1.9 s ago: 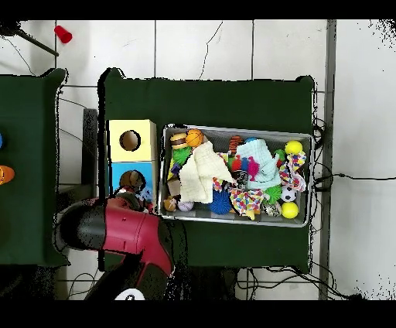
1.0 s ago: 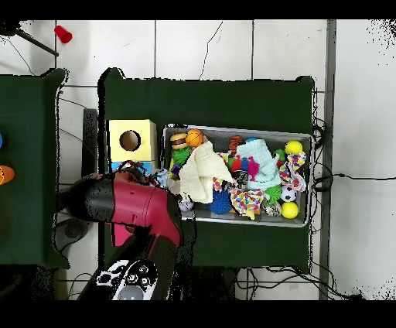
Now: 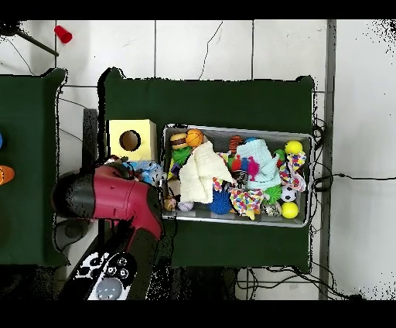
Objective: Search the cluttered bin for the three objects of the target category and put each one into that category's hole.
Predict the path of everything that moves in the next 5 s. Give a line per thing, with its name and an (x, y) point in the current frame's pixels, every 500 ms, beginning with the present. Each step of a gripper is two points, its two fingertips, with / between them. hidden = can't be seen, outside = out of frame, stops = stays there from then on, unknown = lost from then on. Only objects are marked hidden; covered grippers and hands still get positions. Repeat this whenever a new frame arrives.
crushed plastic bottle: (149, 173) (141, 175) (134, 177) (132, 180) (132, 180) hidden hidden (132, 180) stops
gripper: (130, 160)/(141, 168) (124, 159)/(135, 167) (112, 165)/(123, 173) (110, 167)/(120, 176) (113, 171)/(123, 180) (137, 170)/(146, 181) (183, 154)/(191, 165) (204, 159)/(213, 170) (209, 171)/(217, 181) (218, 180)/(226, 191) (227, 187)/(235, 197)

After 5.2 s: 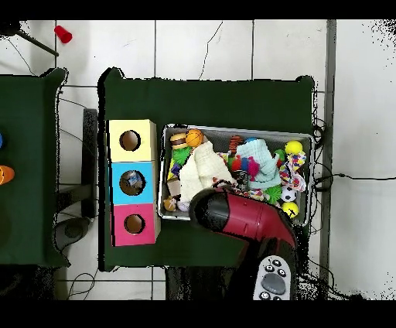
gripper: (233, 189)/(242, 198) (246, 190)/(254, 200) (246, 187)/(255, 195) (244, 185)/(250, 191) (241, 189)/(241, 189) (230, 191)/(230, 191) (223, 192)/(223, 192) (214, 180)/(214, 180) (207, 176)/(217, 183) (221, 183)/(231, 191) (230, 190)/(240, 197)

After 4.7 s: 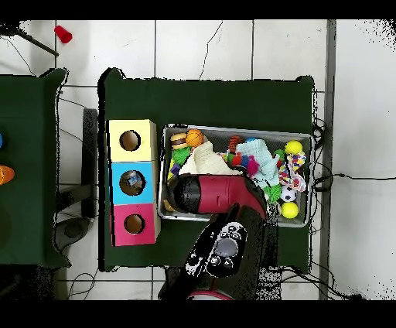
cream cloth: (203, 171) (203, 171) (203, 171) (203, 171) (203, 171) (203, 171) (202, 171) (199, 170) (192, 170) (189, 169) (185, 165)
polka-dot wrapping paper: hidden hidden hidden (217, 175) (217, 175) hidden hidden hidden (202, 169) (200, 168) (193, 166)
gripper: (225, 185)/(235, 193) (234, 194)/(243, 202) (241, 202)/(250, 210) (246, 205)/(246, 205) (241, 201)/(241, 201) (227, 188)/(227, 188) (214, 181)/(214, 181) (200, 181)/(200, 181) (187, 181)/(187, 181) (184, 181)/(185, 183) (178, 178)/(186, 187)

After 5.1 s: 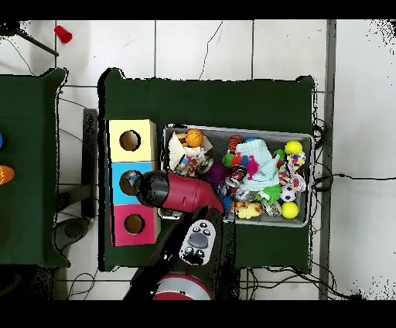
polka-dot wrapping paper: (192, 166) (196, 166) (207, 166) (212, 166) stops
dark soda can: (236, 176) (236, 176) (236, 176) (236, 176) (236, 176) (236, 177) (235, 177) (238, 175) (238, 163) (238, 146) (238, 143)
gripper: (178, 179)/(186, 187) (179, 180)/(187, 190) (185, 182)/(194, 192) (194, 185)/(203, 195) (210, 195)/(218, 205) (222, 199)/(230, 208) (228, 201)/(236, 209) (233, 191)/(240, 200) (235, 182)/(244, 189) (257, 171)/(267, 179) (262, 173)/(272, 181)

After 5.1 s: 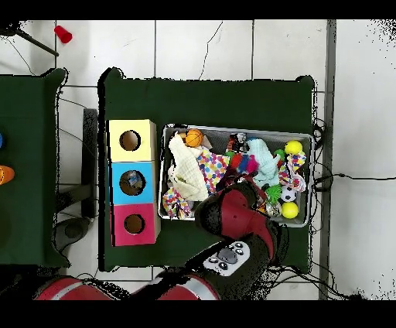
gripper: (261, 175)/(270, 184) (247, 182)/(255, 191) (236, 183)/(242, 192) (227, 178)/(233, 187) (220, 180)/(225, 190) (213, 188)/(218, 197) (206, 192)/(214, 200) (217, 196)/(223, 205) (215, 200)/(222, 210) (219, 200)/(226, 210) (227, 200)/(233, 209)

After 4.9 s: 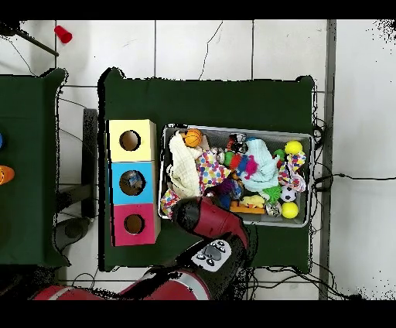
dark soda can: (238, 143) (238, 143) (239, 144) (239, 144) (232, 143) (226, 143) stops
light blue cloth: (260, 164) (262, 164) (263, 164) (265, 163) (265, 160) (264, 158) (264, 158) (265, 158) stops
multicolored caterpillar toy: (241, 163) (243, 163) (244, 163) (245, 163) (245, 161) stops
green spiky toy: (272, 194) (273, 194) (273, 194) (275, 193) (275, 191) (274, 190) (274, 190) (275, 190) (277, 189) stops
gripper: (223, 200)/(230, 210) (235, 194)/(242, 204) (242, 195)/(248, 204) (243, 194)/(249, 204) (249, 189)/(257, 197) (247, 182)/(255, 190) (245, 180)/(253, 188) (248, 177)/(257, 185) (253, 177)/(262, 184) (259, 185)/(259, 185) (259, 185)/(259, 185)

